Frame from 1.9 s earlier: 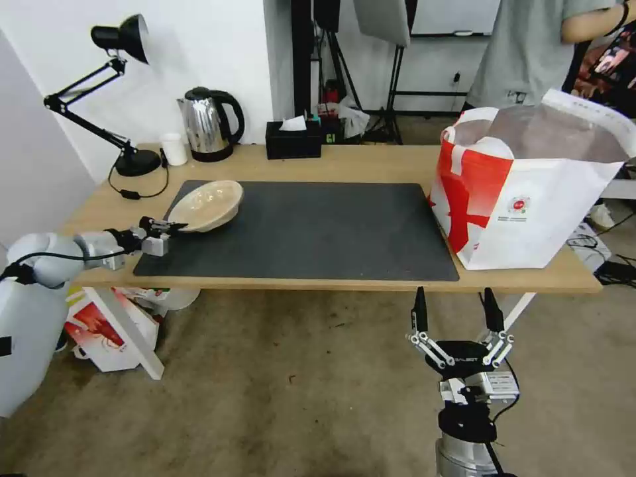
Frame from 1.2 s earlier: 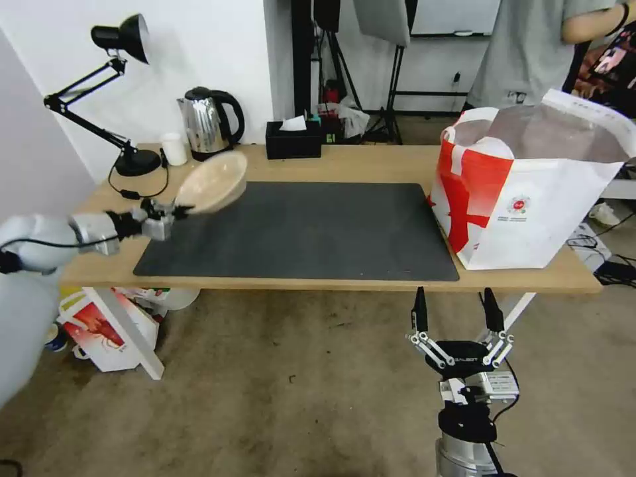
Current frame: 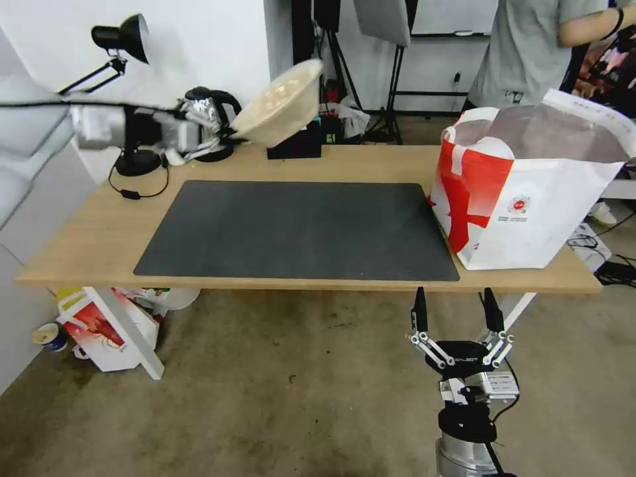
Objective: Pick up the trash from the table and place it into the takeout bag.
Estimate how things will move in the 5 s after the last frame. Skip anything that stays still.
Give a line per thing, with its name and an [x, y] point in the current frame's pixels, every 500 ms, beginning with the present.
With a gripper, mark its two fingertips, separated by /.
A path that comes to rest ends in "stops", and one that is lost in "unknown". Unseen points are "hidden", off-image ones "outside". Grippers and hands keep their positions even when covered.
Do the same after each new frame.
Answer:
beige disposable bowl: [279, 104] [346, 84] [407, 82] [459, 77] [498, 76] [543, 77] [547, 91] [540, 107] [533, 123] hidden hidden
left gripper: [246, 131]/[246, 137] [306, 107]/[307, 112] [363, 101]/[363, 109] [407, 94]/[408, 103] [441, 92]/[442, 101] [480, 91]/[481, 100] [490, 90]/[488, 103] [492, 89]/[486, 106] [494, 87]/[485, 109] [505, 67]/[481, 123] [501, 81]/[475, 142]

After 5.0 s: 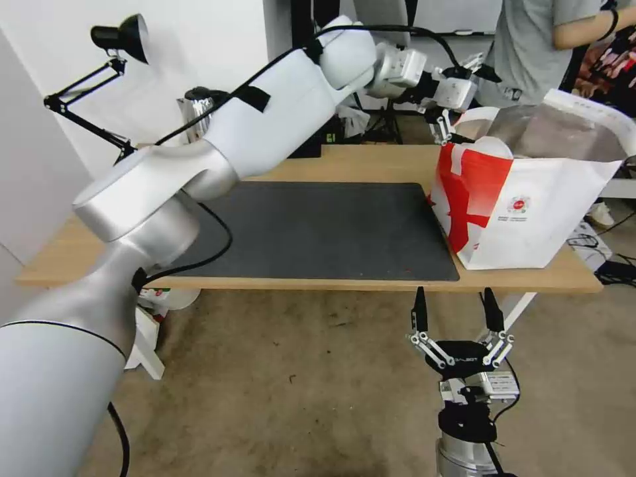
left gripper: [501, 81]/[475, 142] [476, 88]/[466, 148] [418, 64]/[412, 125] [351, 50]/[364, 113] [279, 45]/[321, 106] [235, 69]/[288, 121] [178, 79]/[245, 114] [135, 107]/[211, 126] [113, 161]/[189, 168] [118, 205]/[189, 208] [132, 232]/[199, 237]

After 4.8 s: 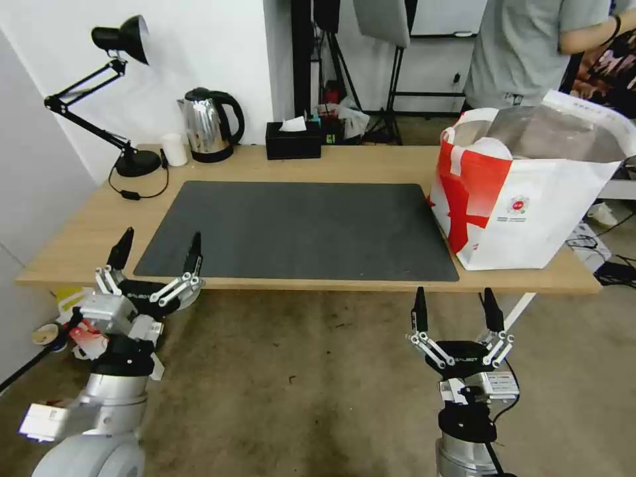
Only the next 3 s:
left gripper: [131, 228]/[198, 232] [134, 240]/[200, 244] [137, 251]/[203, 257] [140, 263]/[206, 269] [124, 278]/[194, 283] [120, 289]/[191, 293] [121, 293]/[192, 296]

